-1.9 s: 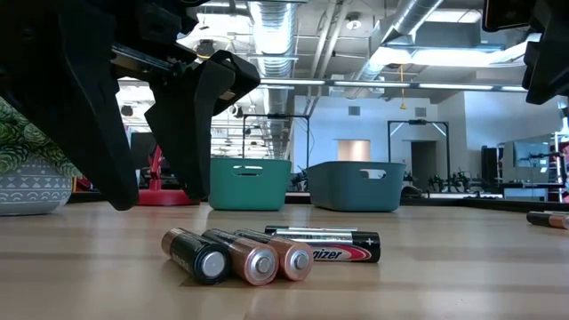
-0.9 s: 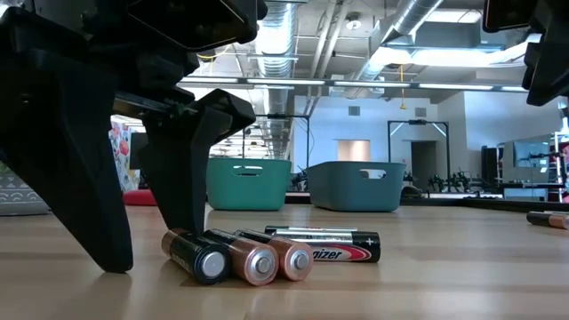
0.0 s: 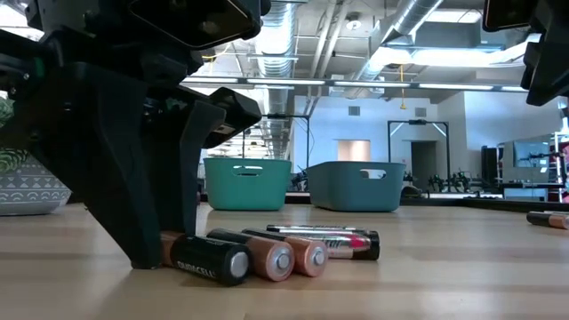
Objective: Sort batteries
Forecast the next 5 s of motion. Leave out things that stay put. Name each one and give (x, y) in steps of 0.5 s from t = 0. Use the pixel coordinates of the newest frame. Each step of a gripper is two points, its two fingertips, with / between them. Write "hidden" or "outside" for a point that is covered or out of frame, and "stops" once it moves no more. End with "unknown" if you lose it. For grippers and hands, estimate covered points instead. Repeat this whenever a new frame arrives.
black and copper Duracell battery: (203, 258) (210, 210) (217, 162) (240, 136) hidden hidden hidden hidden hidden hidden hidden
black and copper Duracell battery: (249, 254) (273, 250) (297, 246) (317, 242) (340, 238) (361, 235) (380, 232) (397, 229) (407, 227) (418, 224) (424, 224)
black and copper Duracell battery: (284, 252) (306, 247) (327, 243) (347, 240) (366, 237) (382, 234) (398, 230) (412, 227) (423, 225) (434, 223) (444, 222)
silver Energizer battery: (326, 244) (324, 239) (323, 233) (320, 228) (319, 223) (320, 220) (319, 218) (317, 218) (305, 225) (292, 232) (238, 262)
silver Energizer battery: (312, 237) (311, 233) (310, 228) (309, 224) (308, 221) (308, 218) (308, 216) (309, 214) (317, 213) (324, 213) (342, 215)
robot's left gripper: (177, 254)/(157, 260) (144, 240)/(124, 244) (176, 165)/(166, 165) (238, 119)/(237, 119) (243, 167)/(243, 167) (246, 176)/(246, 176) (247, 149)/(247, 148) (226, 71)/(230, 64) (197, 55)/(203, 45) (195, 51)/(202, 41) (195, 51)/(202, 41)
robot's right gripper: (546, 84)/(539, 101) (545, 84)/(539, 101) (525, 80)/(520, 98) (479, 87)/(481, 102) (425, 105)/(434, 117) (396, 102)/(405, 113) (330, 116)/(335, 123) (307, 162)/(309, 166) (323, 225)/(324, 225) (311, 182)/(312, 184) (343, 186)/(339, 187)

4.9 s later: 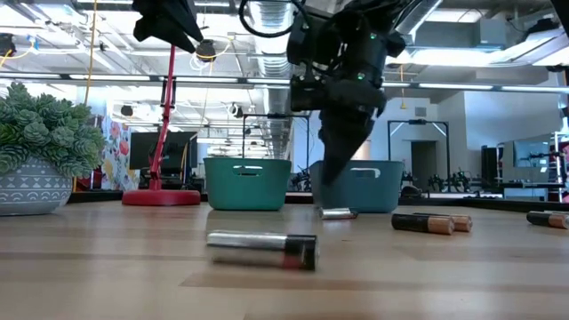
black and copper Duracell battery: (422, 224) (430, 222) (437, 221) (437, 221) (435, 222) (434, 222) (434, 222) (437, 221) (442, 220) (449, 217) (455, 214)
black and copper Duracell battery: (442, 222) (451, 220) (458, 219) (465, 218) (472, 217) (478, 215) (484, 214) (491, 213) (497, 212) (502, 211) (506, 210)
silver Energizer battery: (262, 250) (142, 311) hidden hidden hidden hidden hidden hidden hidden hidden hidden
silver Energizer battery: (338, 214) (360, 217) (381, 220) (398, 223) (412, 224) (421, 226) (426, 227) (422, 224) (415, 220) (353, 139) hidden
robot's left gripper: (195, 50)/(202, 41) (198, 49)/(201, 35) (70, 184)/(42, 162) (27, 211)/outside outside outside (22, 232)/outside (27, 231)/outside (114, 222)/(115, 222) (135, 217)/(146, 222) (212, 209)/(218, 217)
robot's right gripper: (331, 183)/(329, 185) (366, 187)/(359, 189) (466, 185)/(449, 188) (490, 180)/(469, 184) (472, 175)/(449, 180) (457, 175)/(421, 182) (441, 219)/(400, 216) (433, 270)/(412, 264) (393, 221)/(388, 221) (334, 130)/(332, 132) (330, 137)/(332, 138)

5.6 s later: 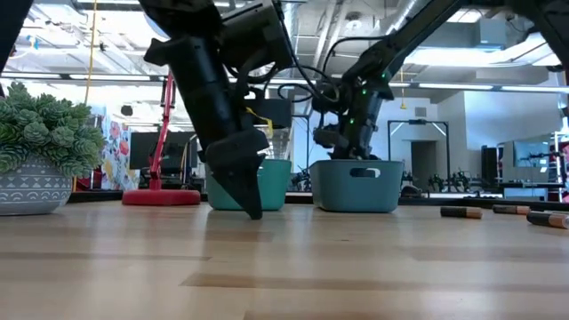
black and copper Duracell battery: (461, 212) (465, 211) (468, 210) (471, 209) (473, 208) (475, 207) stops
robot's left gripper: (250, 211)/(255, 217) (251, 212)/(253, 219) (253, 212)/(254, 219) (247, 192)/(249, 197) (208, 132)/(210, 129) (72, 108)/(28, 74) outside outside outside outside outside
robot's right gripper: (335, 194)/(337, 195) (336, 184)/(345, 188) (353, 125)/(360, 130) (413, 87)/(419, 96) (496, 90)/(495, 103) (490, 81)/(488, 98) (457, 81)/(461, 103) (486, 89)/(490, 114) (495, 85)/(498, 111) stops

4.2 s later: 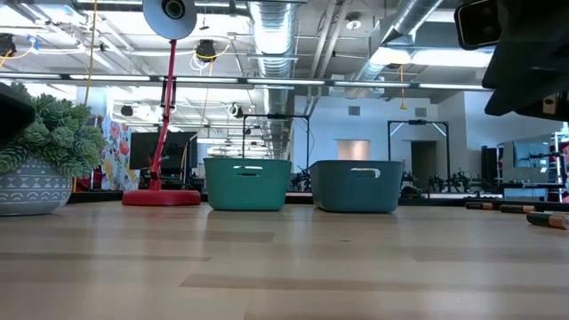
silver Energizer battery: hidden hidden hidden (160, 315) (200, 295) (267, 269) (300, 217) (323, 159) (338, 135) hidden hidden
robot's left gripper: outside outside outside (183, 284)/outside (211, 295)/outside (251, 294)/(246, 303) (343, 149)/(347, 147) (341, 117)/(344, 115) (331, 136)/(333, 135) (335, 177)/(336, 177) (333, 178)/(336, 177)
robot's right gripper: (495, 85)/(498, 110) (495, 85)/(498, 110) (495, 86)/(498, 111) (495, 86)/(498, 111) (494, 86)/(499, 111) (496, 91)/(499, 115) (466, 140)/(466, 152) (443, 168)/(444, 172) (405, 169)/(413, 174) (388, 163)/(400, 170) (392, 164)/(404, 171)

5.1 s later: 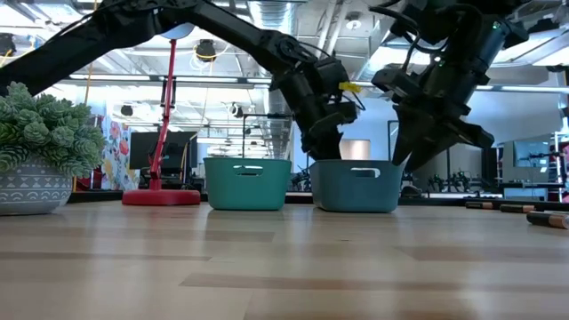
robot's left gripper: (333, 176)/(336, 174) (339, 138)/(347, 135) (344, 108)/(350, 101) (283, 90)/(289, 83) (255, 78)/(258, 68) (252, 83)/(256, 73) (250, 85)/(255, 77) (249, 87)/(255, 78) (248, 88)/(254, 80) (246, 94)/(251, 86) (245, 97)/(251, 89)
robot's right gripper: (394, 164)/(407, 171) (438, 140)/(449, 145) (420, 121)/(428, 126) (411, 125)/(417, 129) (436, 167)/(442, 168) (442, 183)/(454, 184) (435, 180)/(446, 179) (453, 179)/(463, 178) (469, 192)/(473, 187) (470, 199)/(475, 194) (480, 202)/(484, 198)

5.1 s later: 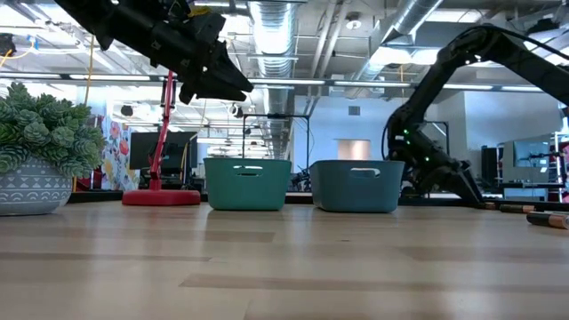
black and copper Duracell battery: (481, 205) (481, 205) (481, 205) (476, 205) (470, 205) (468, 204) (468, 204) (470, 204) (471, 204) (460, 187) (410, 153)
robot's right gripper: (480, 202)/(485, 199) (487, 209)/(489, 208) (481, 210)/(481, 210) (470, 196)/(470, 196) (464, 178)/(464, 178) (452, 188)/(454, 187) (448, 194)/(453, 191) (474, 208)/(474, 205) (483, 210)/(484, 210) (468, 187)/(469, 187) (425, 153)/(425, 153)

